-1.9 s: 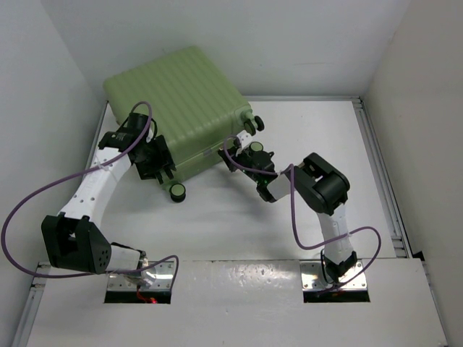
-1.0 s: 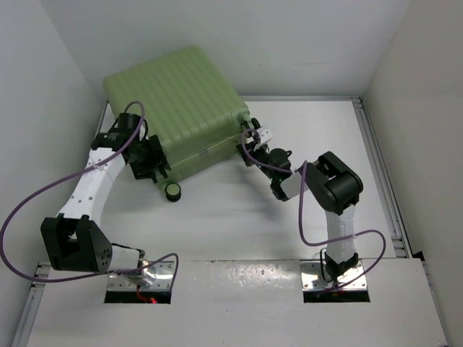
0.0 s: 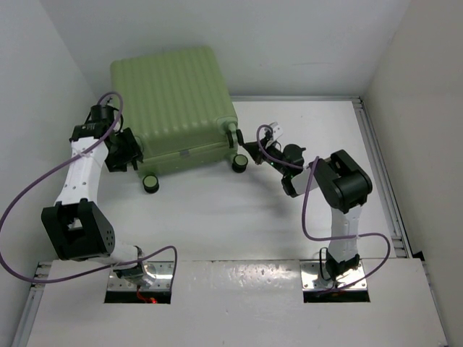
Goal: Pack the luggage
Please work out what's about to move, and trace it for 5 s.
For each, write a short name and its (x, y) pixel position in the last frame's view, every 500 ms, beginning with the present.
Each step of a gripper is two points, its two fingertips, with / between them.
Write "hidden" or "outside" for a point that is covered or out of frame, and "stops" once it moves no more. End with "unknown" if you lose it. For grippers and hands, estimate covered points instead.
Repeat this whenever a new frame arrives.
robot's left gripper: (123, 168)/(138, 161) (108, 164)/(124, 157) (109, 164)/(125, 157) (109, 164)/(125, 157) (109, 163)/(124, 156) (109, 163)/(125, 156) (109, 162)/(124, 156) (109, 162)/(124, 156) (109, 163)/(125, 157) (110, 163)/(125, 157) (113, 160)/(127, 157)
robot's right gripper: (248, 144)/(248, 144) (265, 170)/(267, 169) (239, 152)/(245, 146) (229, 152)/(236, 145) (228, 148)/(229, 147) (227, 148)/(227, 148) (229, 146)/(229, 146) (232, 143)/(232, 143) (245, 123)/(245, 123) (243, 128)/(248, 121) (246, 131)/(244, 125)

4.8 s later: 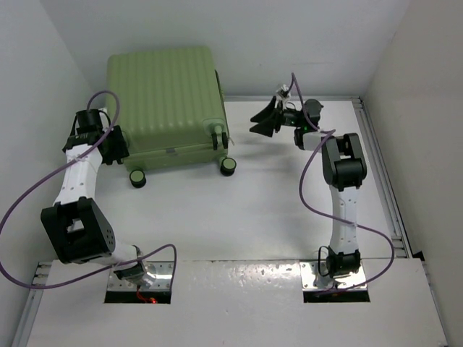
robot's right gripper: (250, 129)/(251, 121) (240, 141)/(238, 140) (232, 142)/(230, 140) (230, 144)/(230, 144) (232, 143)/(232, 143) (234, 131)/(234, 131) (235, 137)/(234, 138) (242, 95)/(241, 101) (251, 127)/(255, 122) (249, 139)/(255, 131) (236, 150)/(241, 142)

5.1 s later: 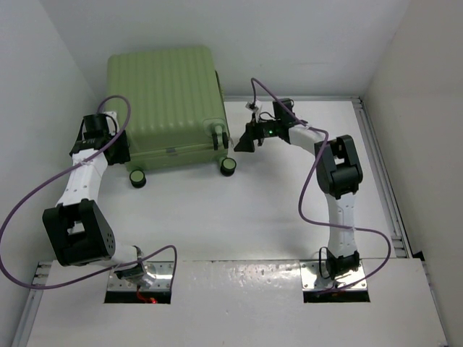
robot's left gripper: (116, 162)/(129, 160) (116, 162)/(129, 160) (115, 162)/(128, 160) (113, 162)/(127, 161) (113, 162)/(126, 161) (114, 163)/(127, 161) (115, 163)/(128, 161) (116, 159)/(129, 157) (120, 154)/(146, 148) (118, 127)/(145, 121) (156, 145)/(179, 145)
robot's right gripper: (235, 149)/(240, 140) (229, 146)/(232, 138) (230, 144)/(230, 144) (231, 141)/(231, 141) (234, 134)/(234, 134) (231, 113)/(231, 113) (227, 100)/(227, 100) (232, 104)/(240, 99) (248, 112)/(253, 110) (233, 158)/(236, 158) (207, 186)/(211, 184)

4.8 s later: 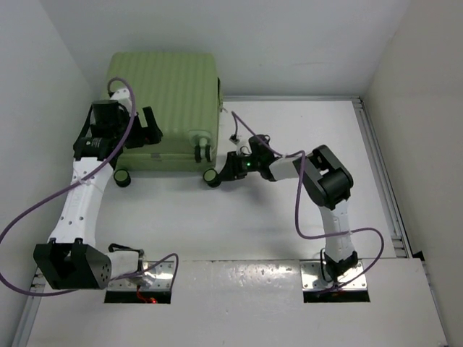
green hard-shell suitcase: (161, 114) (159, 115) (157, 115) (156, 116) (156, 116) (160, 116) (172, 122) (191, 136) (199, 141) (199, 141) (185, 132)
robot's left gripper: (137, 136)/(161, 133) (148, 144)/(173, 144) (66, 79)/(86, 69) (82, 95)/(97, 84) (92, 84)/(106, 75) (120, 68)/(136, 65) (141, 68)/(155, 70) (168, 83)/(181, 87) (165, 85)/(182, 86) (111, 108)/(134, 106) (130, 156)/(150, 164)
robot's right gripper: (217, 179)/(220, 178) (234, 156)/(238, 152) (241, 144)/(247, 141) (236, 125)/(241, 123) (226, 118)/(232, 115) (233, 144)/(238, 141) (238, 146)/(243, 142) (262, 136)/(267, 134) (268, 150)/(271, 146) (237, 211)/(237, 208) (203, 195)/(204, 189)

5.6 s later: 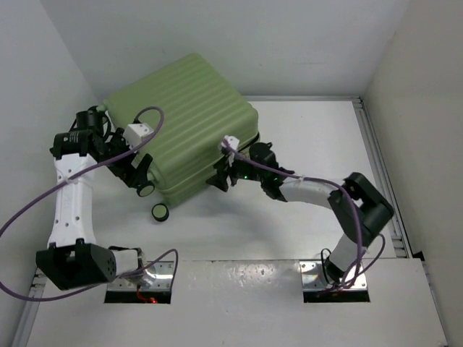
green hard-shell suitcase: (180, 129) (180, 129) (180, 129) (180, 129) (180, 128) (181, 128) (181, 127) (181, 128) (179, 133) (177, 129) (174, 121)
robot's left gripper: (130, 163)/(147, 181) (145, 168)/(159, 185) (149, 180)/(161, 191) (150, 181)/(161, 191) (151, 181)/(161, 191) (152, 181)/(162, 190) (155, 181)/(164, 189) (151, 181)/(159, 190) (136, 182)/(142, 193) (124, 177)/(129, 188) (122, 163)/(128, 173)
robot's right gripper: (207, 180)/(213, 167) (241, 159)/(252, 151) (234, 172)/(243, 164) (230, 174)/(233, 169) (228, 169)/(232, 166) (223, 169)/(226, 166) (223, 163)/(223, 163) (232, 162)/(232, 162) (234, 170)/(234, 170) (255, 160)/(255, 160) (252, 142)/(252, 142)

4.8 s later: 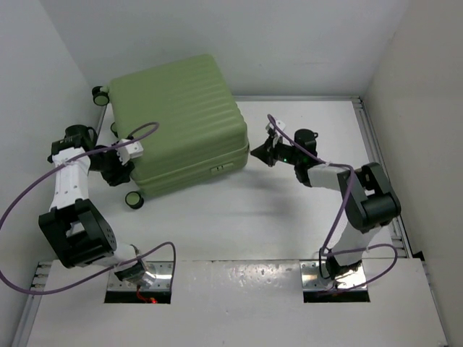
green hard-shell suitcase: (176, 125) (172, 114) (172, 114) (172, 113) (171, 113) (171, 113) (171, 113) (171, 113) (175, 116) (186, 127) (194, 136)
robot's left gripper: (123, 170)/(128, 180) (121, 154)/(129, 165) (118, 159)/(128, 169) (118, 161)/(129, 169) (109, 158)/(130, 164) (94, 113)/(123, 114) (88, 109)/(94, 106) (112, 120)/(120, 116) (120, 112)/(129, 110) (143, 105)/(156, 105) (117, 80)/(139, 74)
robot's right gripper: (254, 151)/(254, 151) (252, 134)/(252, 134) (247, 113)/(247, 113) (235, 95)/(235, 95) (248, 120)/(259, 115) (258, 105)/(261, 105) (249, 100)/(251, 100) (233, 112)/(236, 112) (236, 143)/(238, 141) (235, 190)/(234, 186) (208, 199)/(208, 191)

